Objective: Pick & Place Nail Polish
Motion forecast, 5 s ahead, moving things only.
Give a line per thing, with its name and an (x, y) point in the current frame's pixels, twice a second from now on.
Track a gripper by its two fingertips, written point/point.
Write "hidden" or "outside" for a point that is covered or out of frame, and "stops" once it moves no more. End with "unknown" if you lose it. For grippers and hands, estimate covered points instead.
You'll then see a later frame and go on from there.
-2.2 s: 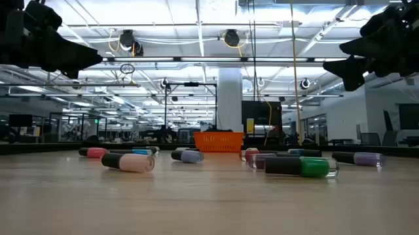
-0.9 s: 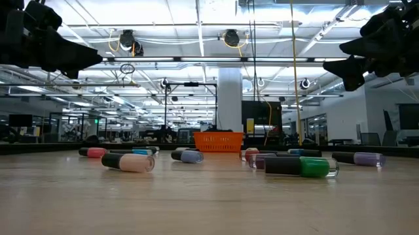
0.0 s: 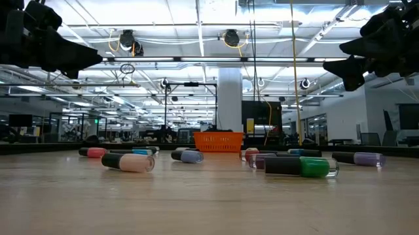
robot's right gripper: (340, 67)/(326, 81) (340, 67)/(326, 81) (340, 65)/(326, 80) (336, 39)/(323, 61) (327, 40)/(319, 61) (297, 100)/(302, 104) (323, 138)/(329, 139) (341, 150)/(350, 149) (341, 161)/(351, 159) (348, 161)/(350, 161) (301, 145)/(301, 144)

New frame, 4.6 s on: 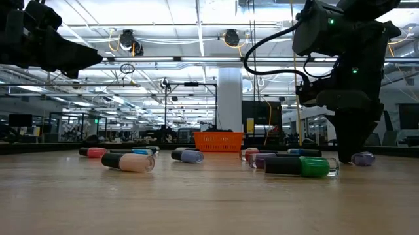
purple nail polish bottle: (361, 159) (362, 159) (363, 159) (364, 159) (365, 159) (364, 159) (315, 118) (249, 74) (213, 81) (217, 129) hidden
robot's right gripper: (345, 161)/(346, 160) (293, 137)/(292, 136) (373, 136)/(343, 137) (383, 154)/(355, 148) (386, 167)/(364, 162) (378, 165)/(372, 164) (318, 115)/(314, 117) (249, 79)/(249, 81) (213, 84)/(214, 85) (222, 125)/(223, 125) (223, 127)/(224, 128)

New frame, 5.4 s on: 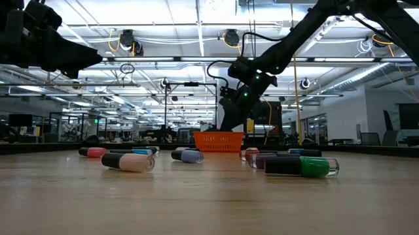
blue nail polish bottle: (304, 153) (304, 153) (304, 153) (304, 153) (304, 153) (304, 153) (299, 153) (299, 153) (297, 150) (287, 134) (272, 102)
robot's right gripper: (224, 128)/(227, 128) (215, 114)/(218, 115) (261, 90)/(262, 90) (304, 119)/(305, 119) (307, 145)/(310, 145) (305, 157)/(308, 154) (313, 162)/(313, 160) (312, 159)/(312, 158) (310, 158)/(310, 157) (289, 130)/(289, 131) (274, 111)/(274, 114)

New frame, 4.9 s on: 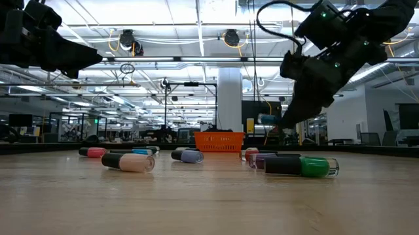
blue nail polish bottle: (276, 121) (260, 29) hidden hidden hidden (249, 100) (242, 108) (232, 90) hidden hidden hidden
robot's right gripper: (281, 122)/(281, 124) (261, 32)/(258, 37) outside (266, 4)/(262, 10) (255, 80)/(254, 82) (253, 108)/(253, 110) (244, 112)/(245, 114) (234, 91)/(235, 92) (226, 102)/(227, 103) (229, 130)/(231, 130) (228, 130)/(230, 130)

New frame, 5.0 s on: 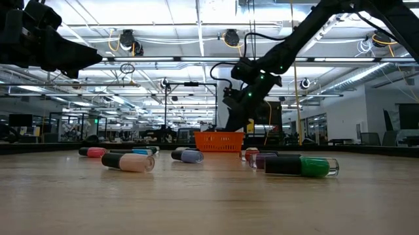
pale yellow nail polish bottle: (255, 151) (255, 151) (255, 151) (271, 151) (285, 151) (292, 151) (292, 151) (292, 152) (293, 152) (294, 152) (284, 147)
robot's right gripper: (228, 130)/(230, 130) (226, 128)/(229, 129) (221, 118)/(223, 119) (249, 149)/(249, 149) (256, 149)/(256, 149) (274, 125)/(274, 125) (283, 144)/(283, 141) (287, 149)/(287, 147) (296, 158)/(296, 155) stops

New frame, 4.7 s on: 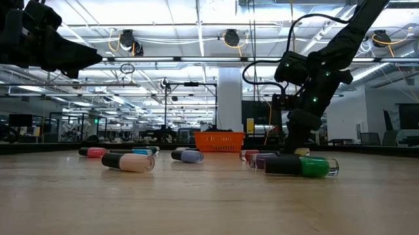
pale yellow nail polish bottle: (295, 152) (277, 143) (257, 125) (242, 102) (236, 86) (241, 54) (254, 28) (253, 66) (250, 108) (258, 109) (254, 114)
robot's right gripper: (295, 158)/(295, 157) (279, 151)/(279, 151) (246, 121)/(246, 122) (231, 97)/(231, 99) (225, 80)/(225, 82) (226, 48)/(224, 51) (246, 13)/(241, 17) (225, 69)/(224, 72) (246, 103)/(248, 103) (251, 102)/(253, 100) (243, 113)/(243, 110)

